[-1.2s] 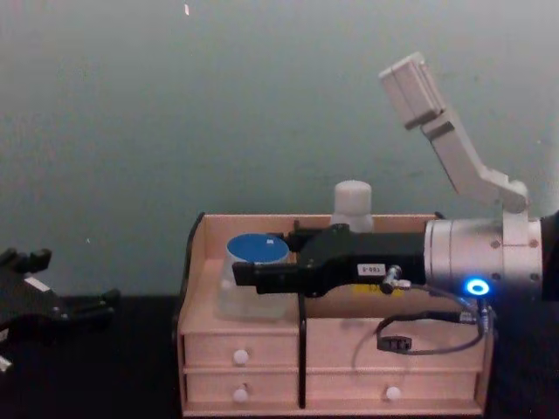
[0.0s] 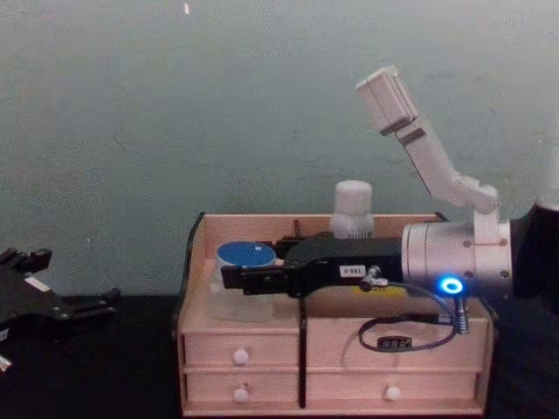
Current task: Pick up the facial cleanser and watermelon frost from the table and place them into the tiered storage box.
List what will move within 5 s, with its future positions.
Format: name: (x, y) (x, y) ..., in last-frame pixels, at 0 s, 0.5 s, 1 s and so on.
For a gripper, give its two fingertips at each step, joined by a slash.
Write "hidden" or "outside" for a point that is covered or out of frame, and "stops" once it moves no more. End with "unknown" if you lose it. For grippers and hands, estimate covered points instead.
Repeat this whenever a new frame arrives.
robot's right gripper: (228, 276)/(256, 252) (230, 276)/(258, 253) (230, 277)/(258, 254) (230, 278)/(259, 254) (226, 283)/(264, 251) (226, 282)/(264, 250) (224, 261)/(262, 229) (235, 242)/(274, 209) (316, 252)/(352, 211) (449, 271)/(489, 230) (550, 287)/outside

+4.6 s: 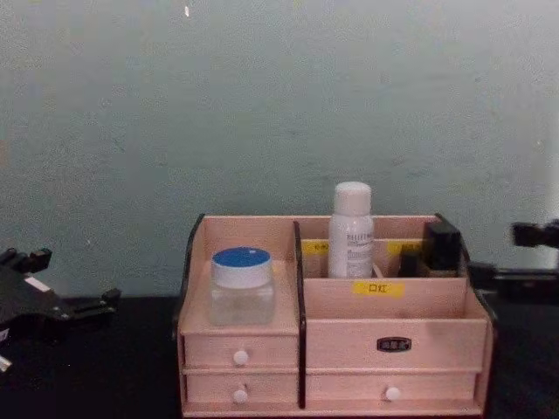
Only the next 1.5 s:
robot's right gripper: (476, 273)/(520, 232) outside outside (557, 350)/outside

